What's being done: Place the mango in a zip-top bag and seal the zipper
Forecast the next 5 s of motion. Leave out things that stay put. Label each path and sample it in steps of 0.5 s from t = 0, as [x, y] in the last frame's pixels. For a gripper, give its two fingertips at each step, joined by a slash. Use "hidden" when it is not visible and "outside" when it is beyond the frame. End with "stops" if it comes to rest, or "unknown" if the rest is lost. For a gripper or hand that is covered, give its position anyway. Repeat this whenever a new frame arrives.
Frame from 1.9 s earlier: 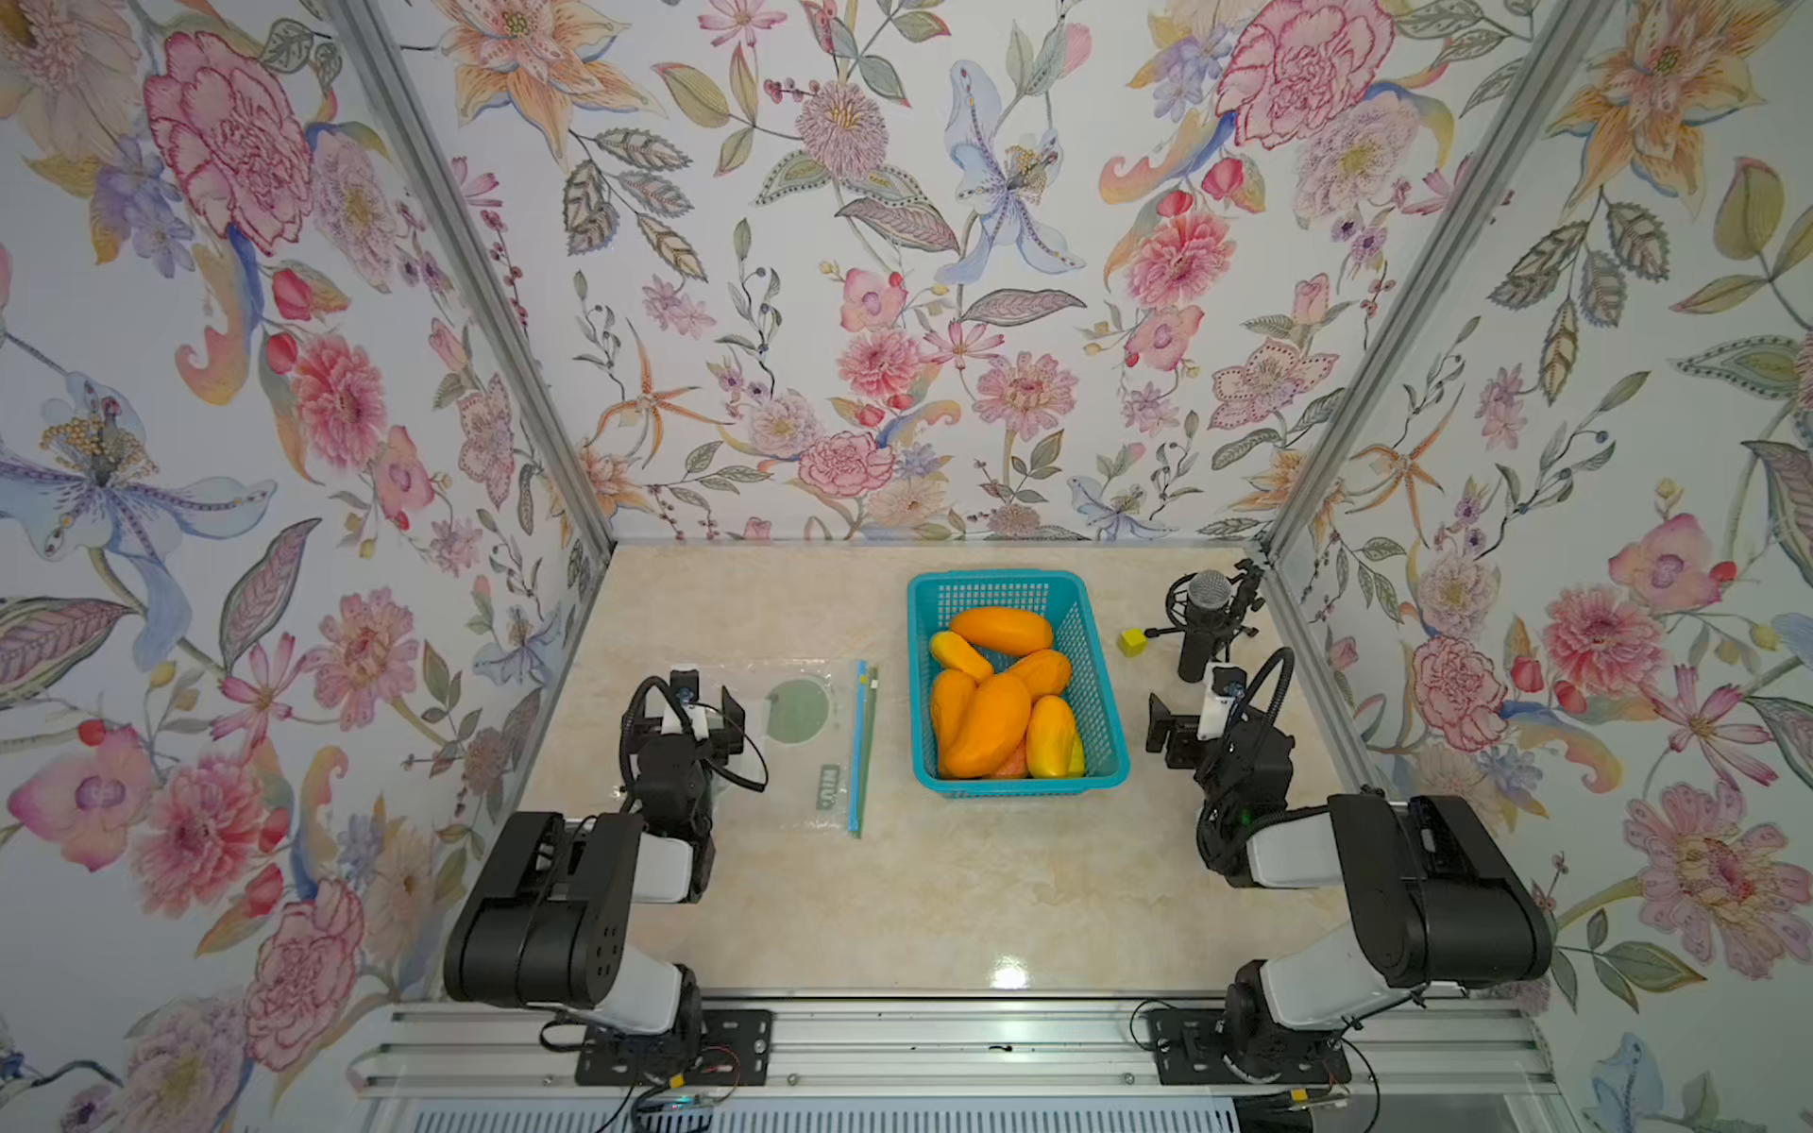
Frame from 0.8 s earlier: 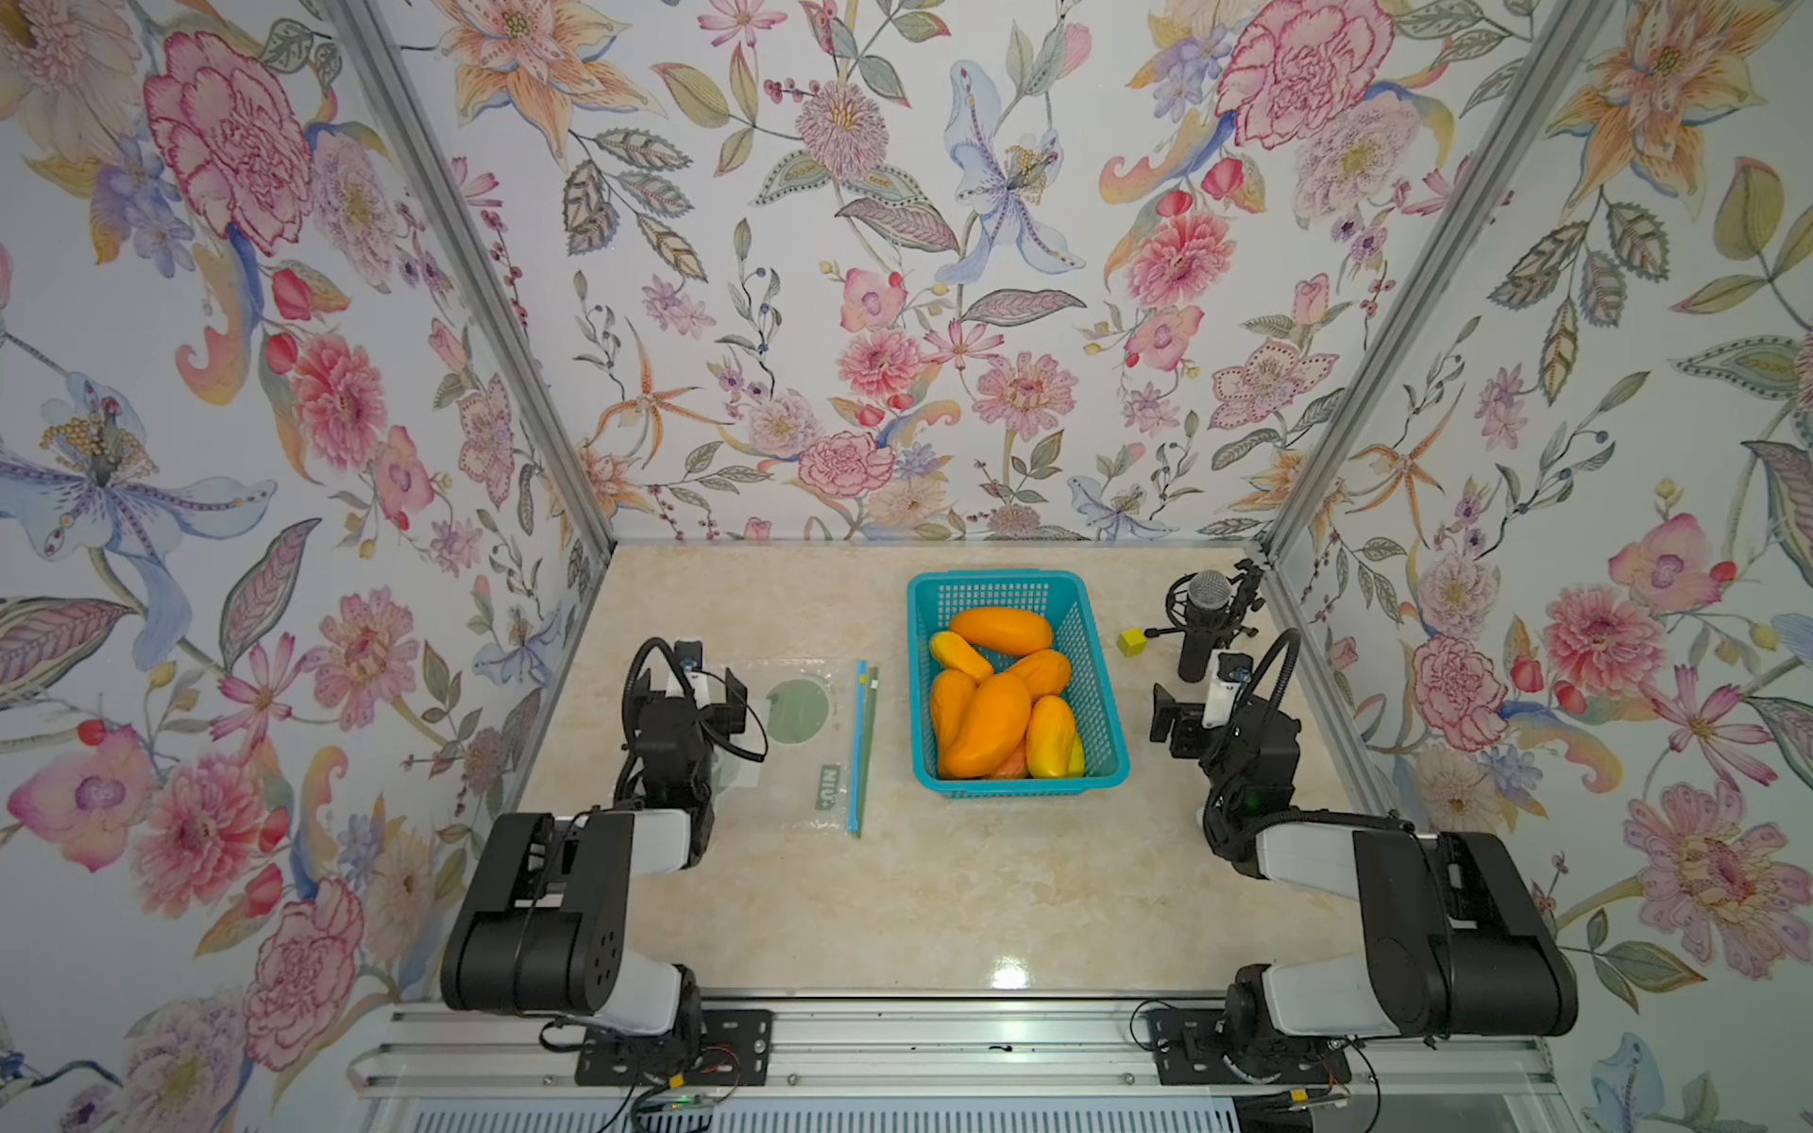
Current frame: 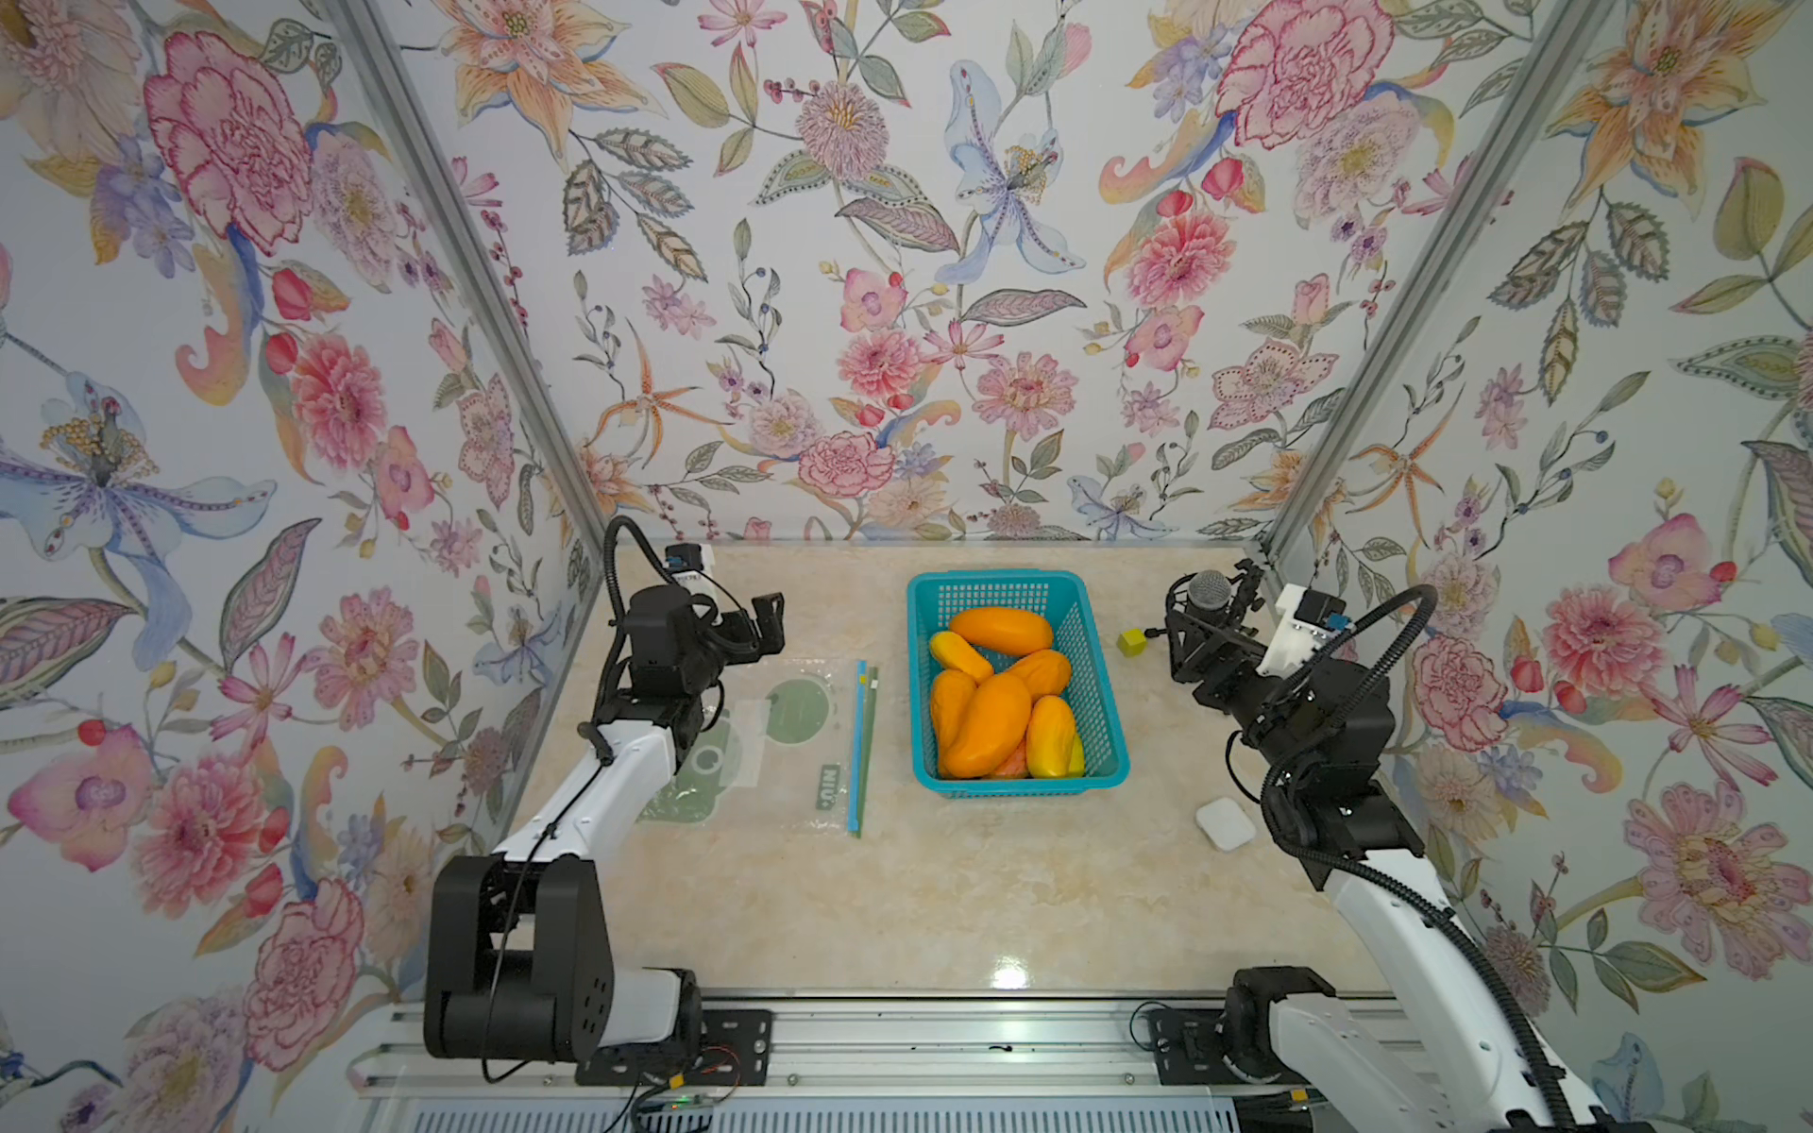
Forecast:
clear zip-top bag with blue zipper: [759, 745] [759, 745] [759, 745] [759, 745] [759, 745] [759, 745] [778, 728] [792, 716] [796, 714] [801, 708] [816, 692]
robot's left gripper: [716, 606]/[780, 597] [819, 662]/[858, 663] [842, 719]/[873, 724] [843, 727]/[868, 731] [845, 738]/[864, 741] [854, 742]/[855, 743] [850, 688]/[852, 688] [849, 676]/[852, 676] [853, 676]/[855, 676] [855, 673]/[857, 673] [835, 649]/[836, 650]
robot's right gripper: [1174, 616]/[1222, 633] [1046, 664]/[1080, 669] [1030, 675]/[1066, 679] [1033, 673]/[1069, 678] [1033, 673]/[1069, 678] [1029, 675]/[1065, 680] [970, 691]/[1000, 696] [886, 675]/[908, 679] [856, 684]/[874, 689] [868, 674]/[883, 678] [889, 684]/[891, 685]

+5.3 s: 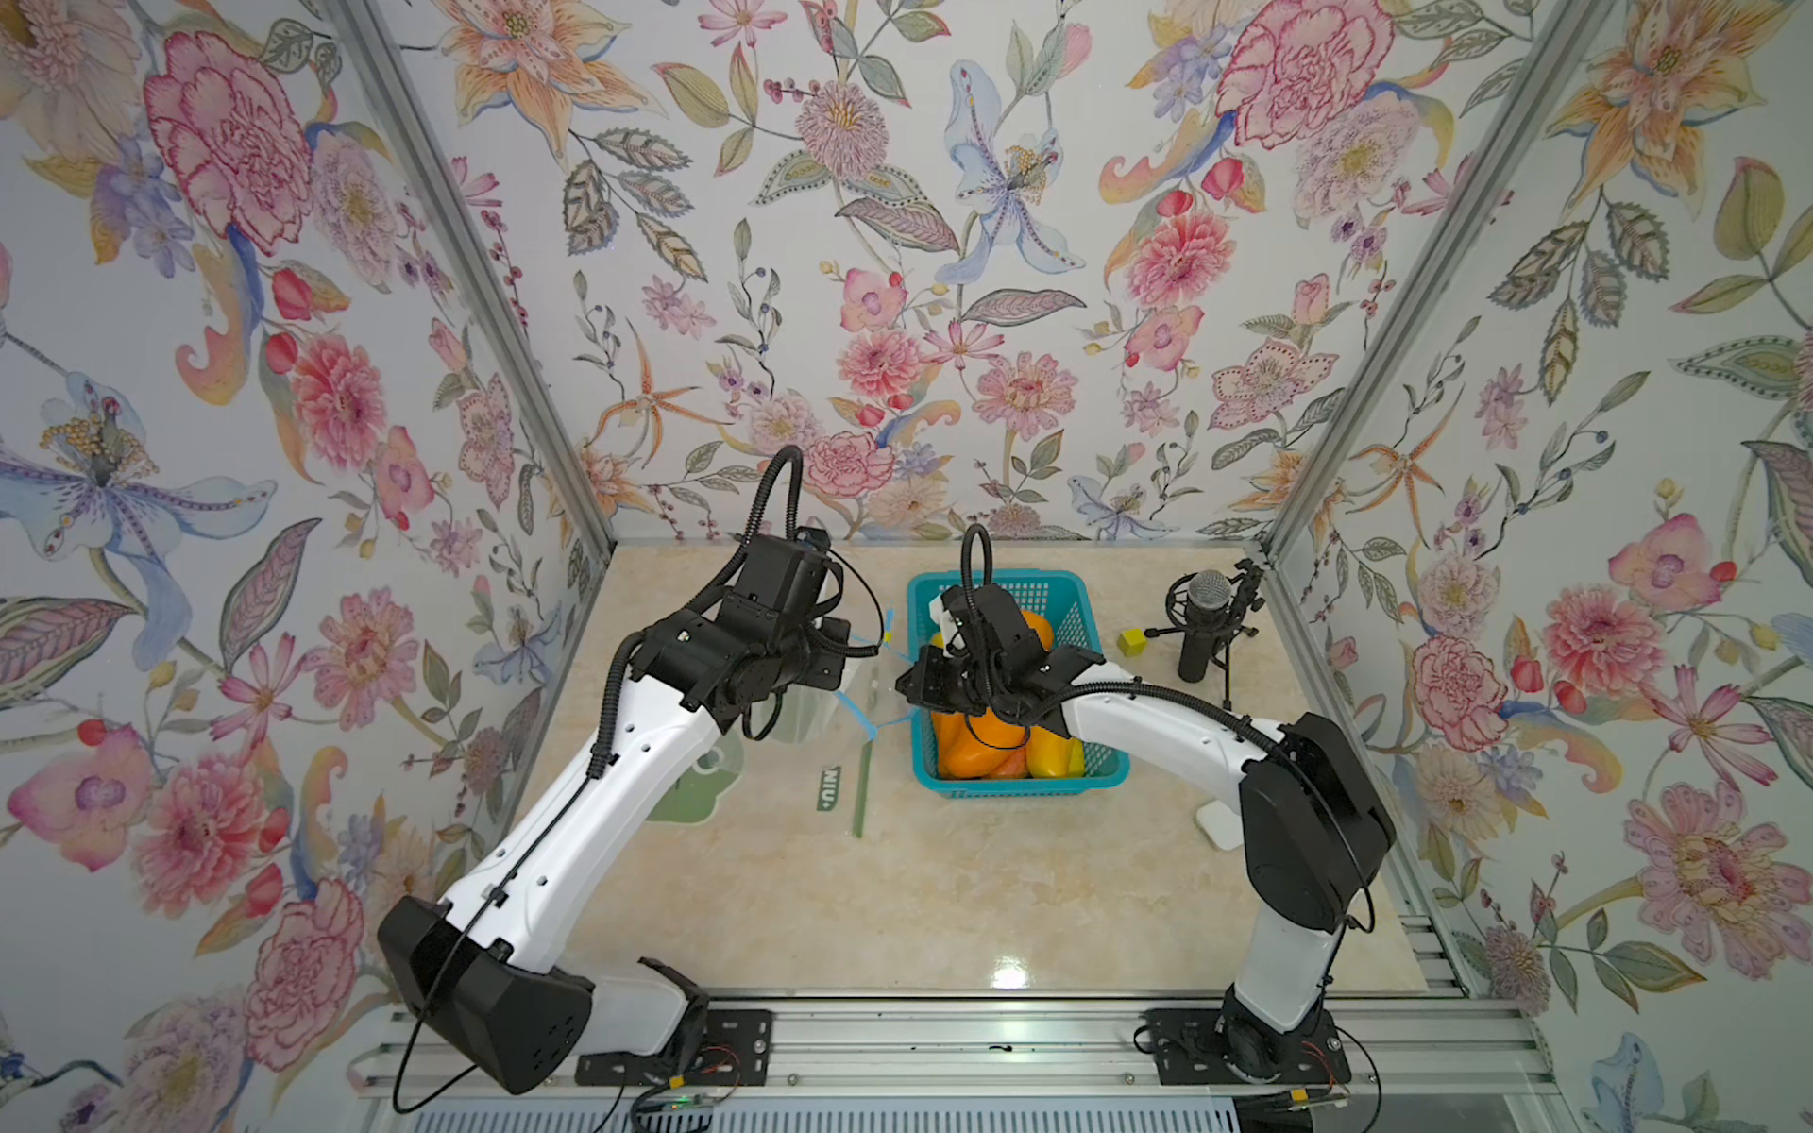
robot's right gripper: [899, 684]/[901, 685] [893, 685]/[902, 688] [879, 682]/[893, 685] [892, 662]/[907, 663] [850, 686]/[855, 686] [853, 679]/[860, 680] [871, 685]/[877, 687] [864, 690]/[877, 691] [928, 659]/[952, 663] [999, 678]/[1039, 694] [985, 713]/[1030, 728]

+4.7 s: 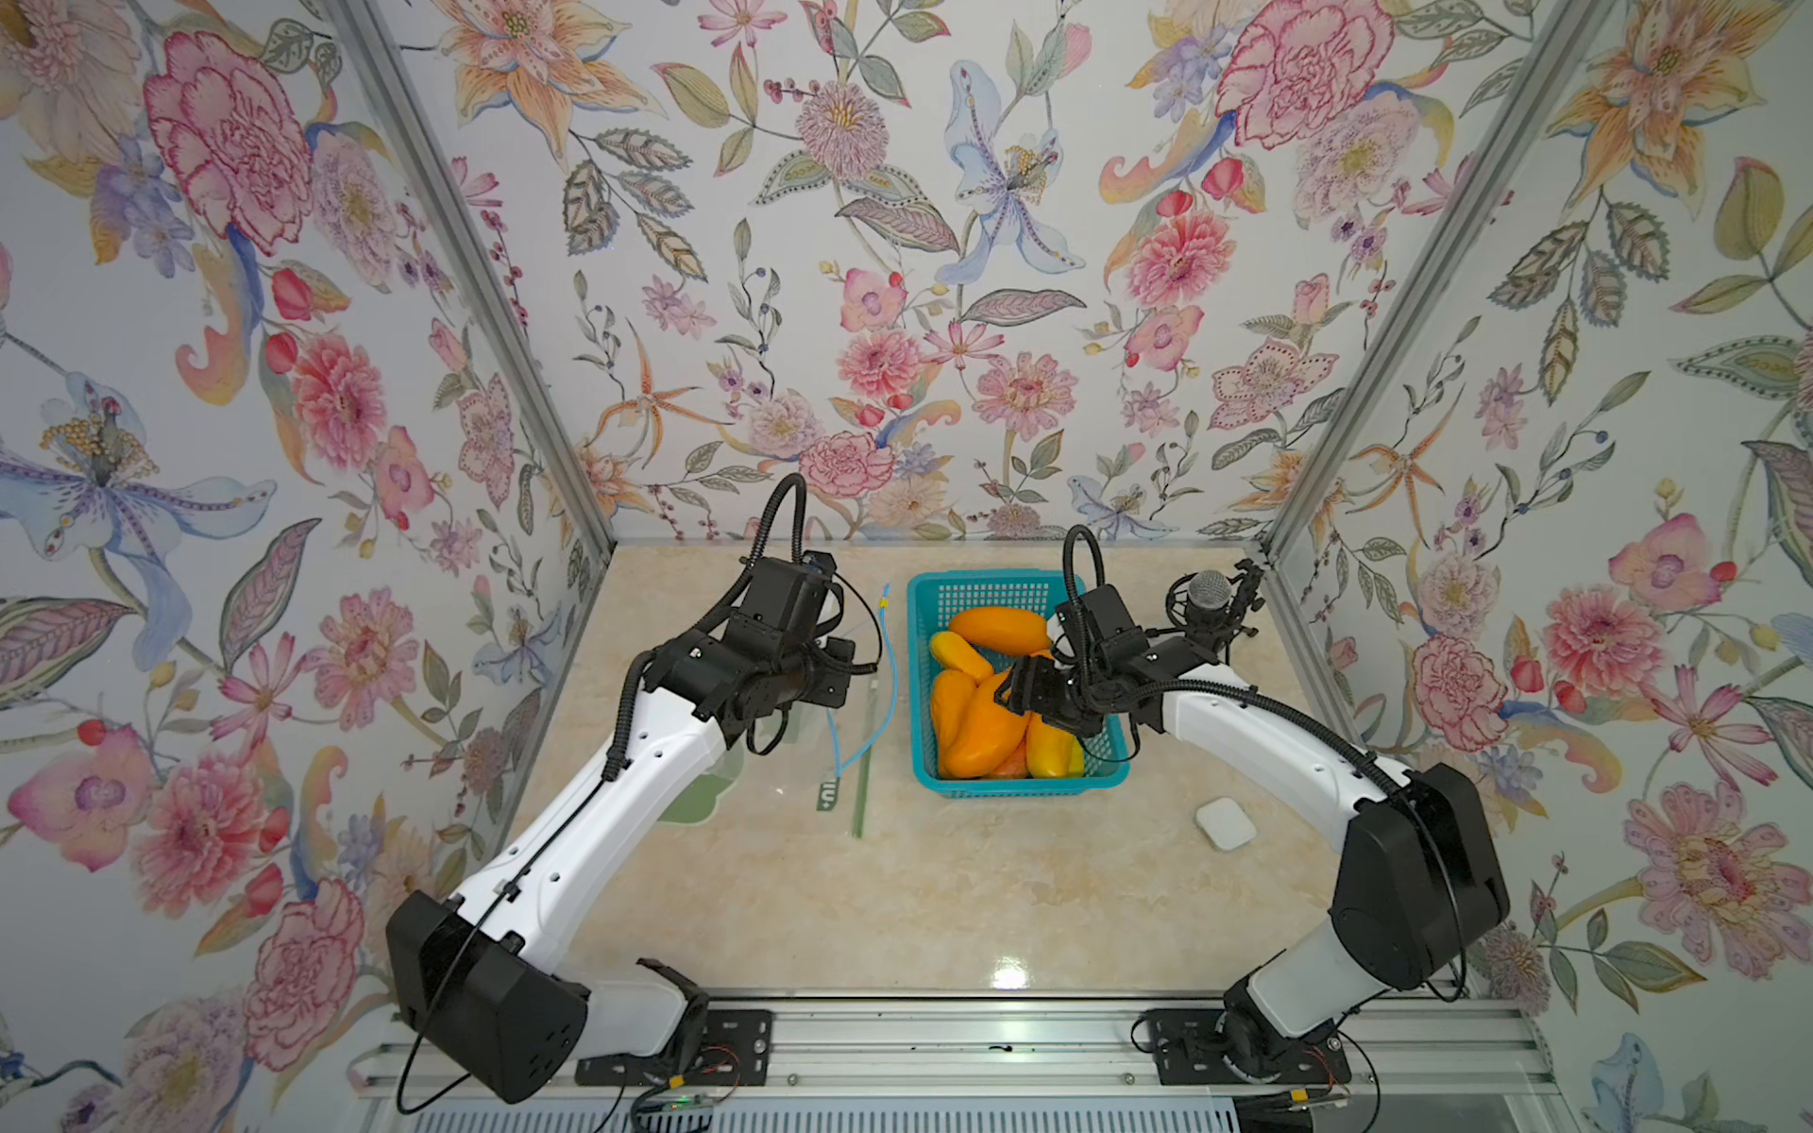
large curved orange mango: [989, 725] [989, 725] [981, 721] [963, 697] [939, 660] [914, 622] [896, 628] [874, 670] [796, 714] stops
robot's left gripper: [830, 660]/[832, 661] [830, 660]/[832, 661] [831, 660]/[833, 661] [831, 660]/[833, 661] [834, 661]/[836, 661] [838, 658]/[840, 658] [843, 644]/[845, 644] [840, 630]/[842, 631] [837, 620]/[839, 620] [836, 619]/[838, 619] [843, 636]/[845, 636]
robot's right gripper: [998, 698]/[1042, 714] [977, 715]/[1024, 732] [965, 709]/[1009, 727] [973, 709]/[1012, 723] [954, 664]/[994, 670] [909, 626]/[952, 624] [875, 639]/[920, 634] [866, 642]/[919, 634] [875, 635]/[923, 628] [947, 629]/[993, 633] [1018, 684]/[1072, 698]

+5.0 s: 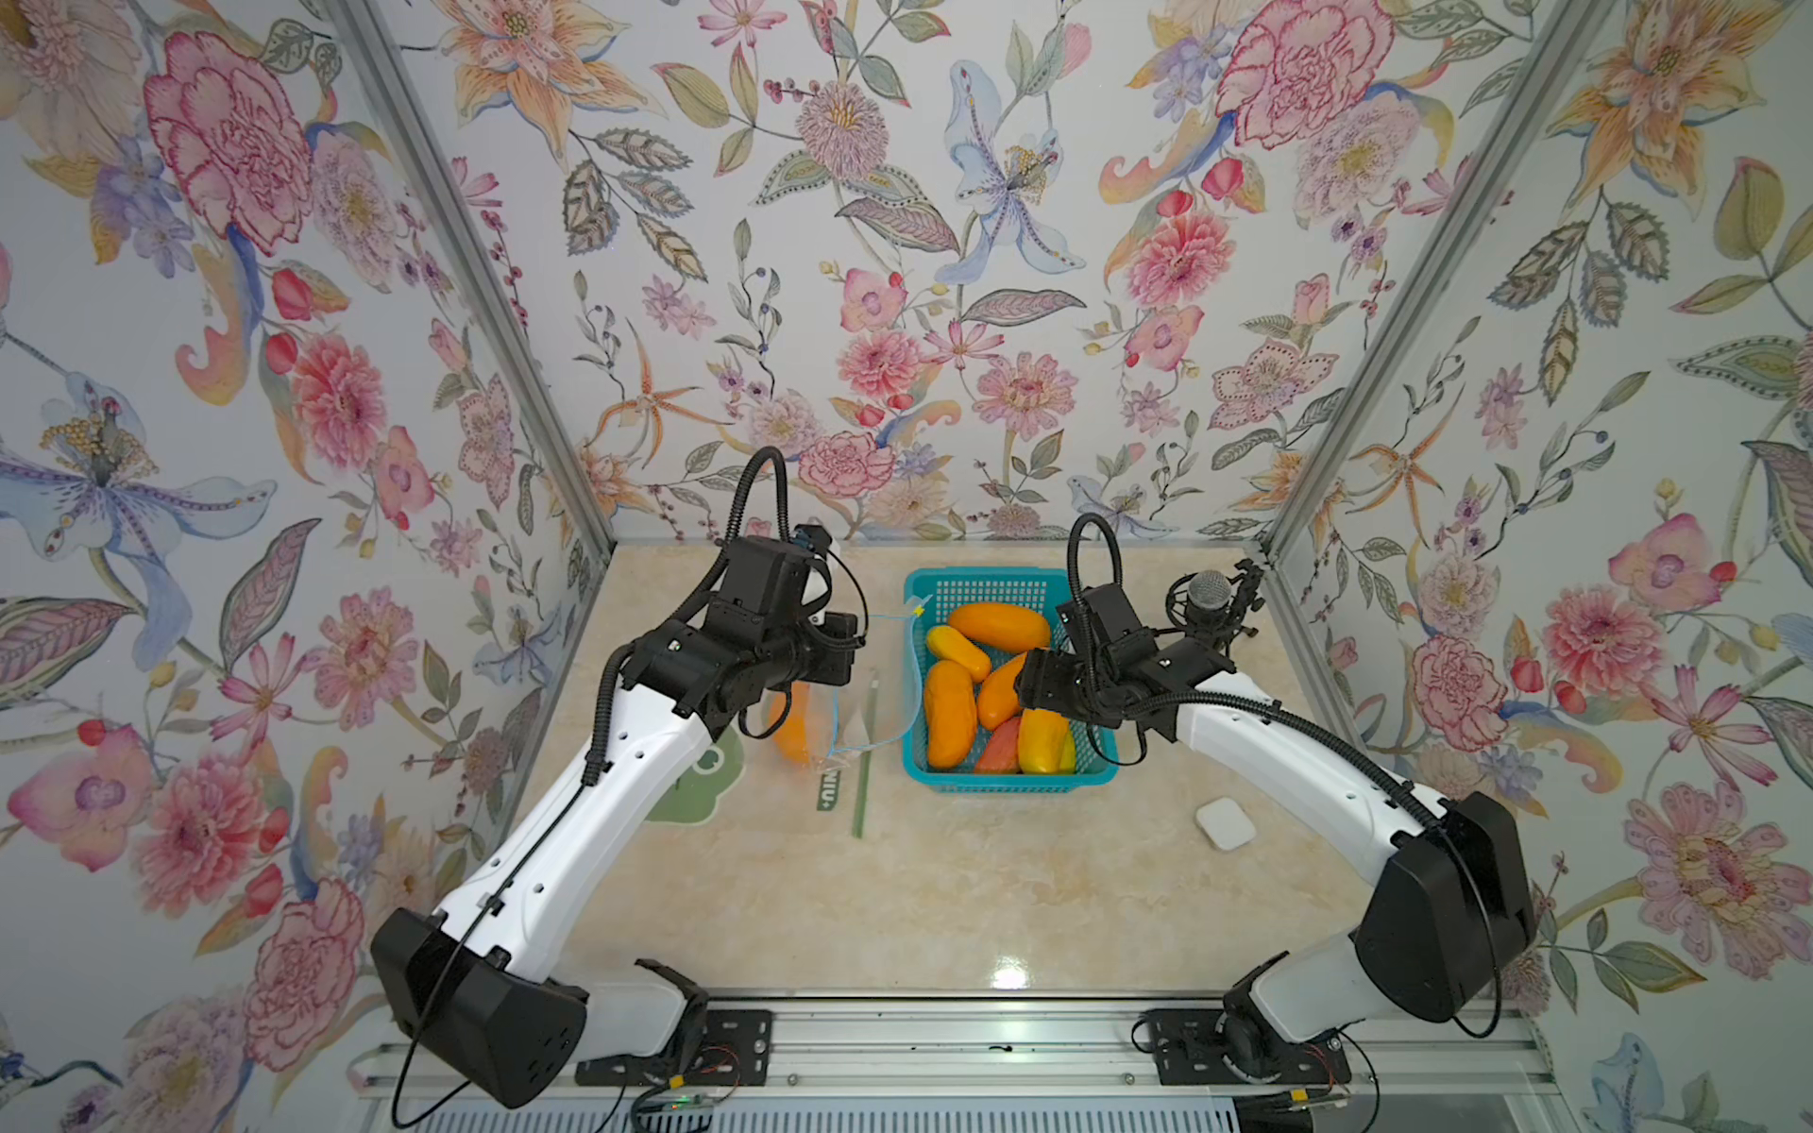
golden yellow mango: [1040, 734] [1040, 734] [1037, 731] [997, 683] [920, 662] [877, 693] [860, 704] [843, 715] stops
robot's right gripper: [1018, 684]/[1072, 698] [1024, 720]/[1073, 732] [1026, 718]/[1061, 728] [988, 663]/[1022, 670] [905, 632]/[936, 633] [866, 630]/[909, 631] [902, 620]/[943, 624] [980, 626]/[1022, 637] [963, 686]/[1009, 697] [941, 698]/[989, 710] [931, 707]/[977, 718]

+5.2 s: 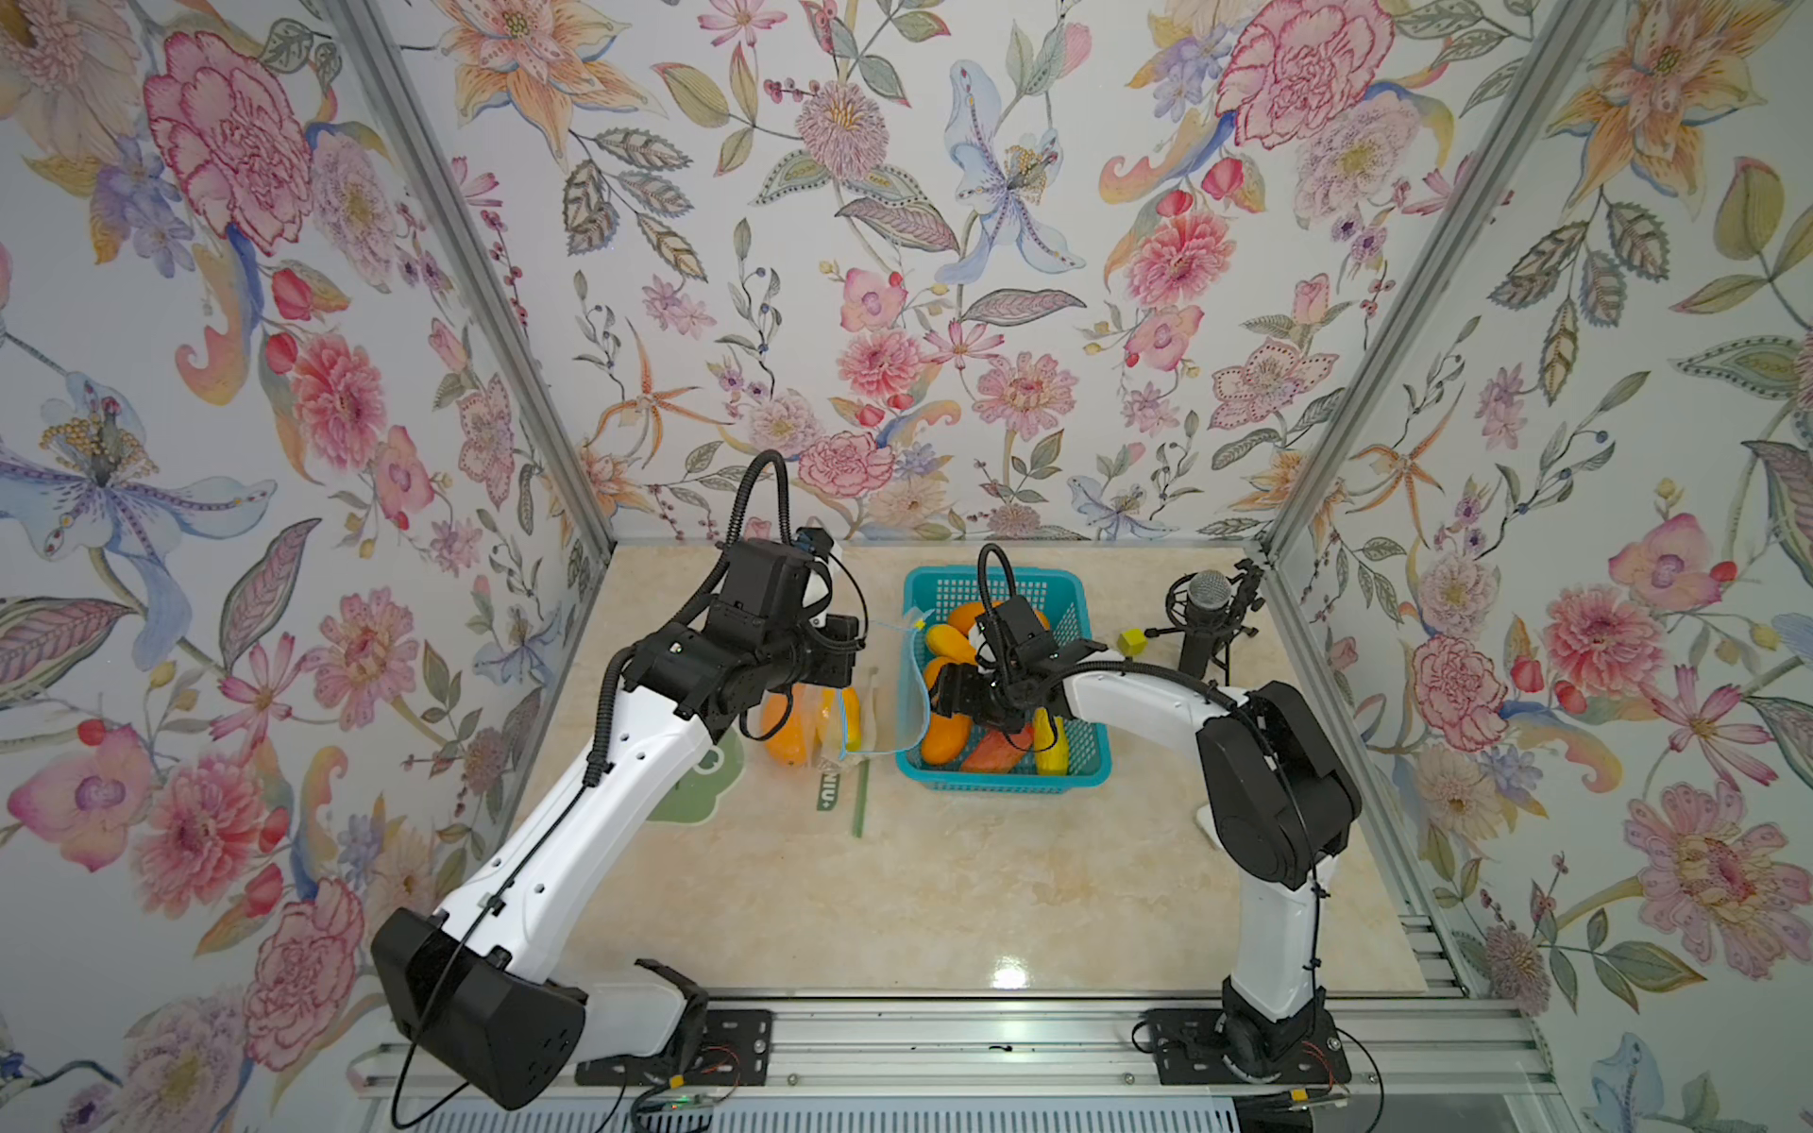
long orange mango: [949, 711] [943, 702] [943, 693] [950, 654] [925, 649] [897, 651] [862, 684] [839, 708] stops
robot's right gripper: [926, 704]/[971, 717] [915, 696]/[952, 713] [924, 703]/[954, 718] [942, 654]/[972, 663] [898, 664]/[932, 660] [877, 660]/[914, 653] [863, 665]/[910, 654] [905, 639]/[950, 632] [974, 635]/[1021, 645] [996, 685]/[1045, 701] [1000, 687]/[1049, 704]

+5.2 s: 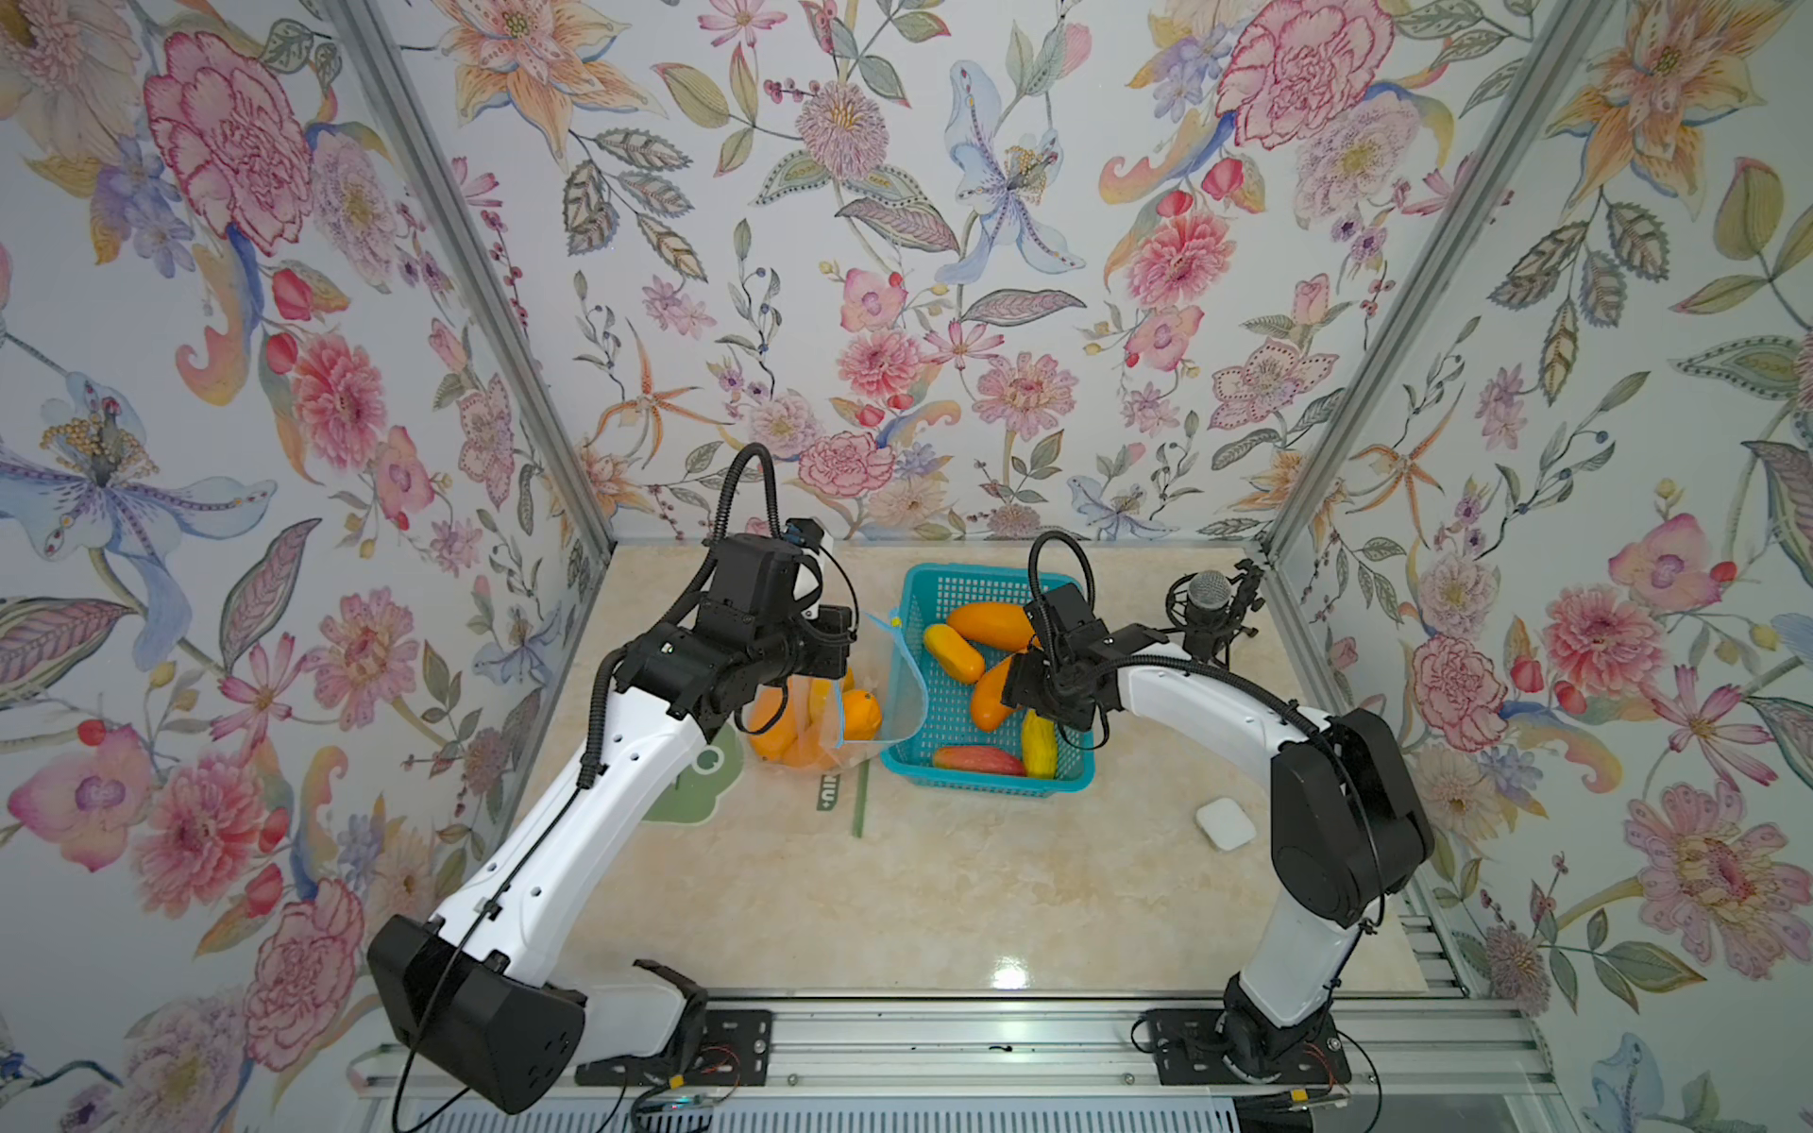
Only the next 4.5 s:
bright yellow mango: [1037, 739] [1035, 741] [1032, 744] [1034, 728] [1004, 687] [912, 654] [876, 700] [864, 739] stops
robot's right gripper: [1007, 694]/[1054, 710] [1008, 714]/[1053, 727] [1016, 730]/[1043, 736] [1018, 709]/[1042, 714] [1004, 641]/[1027, 647] [899, 605]/[918, 609] [846, 616]/[881, 622] [914, 601]/[949, 609] [952, 620]/[994, 629] [940, 641]/[982, 642]

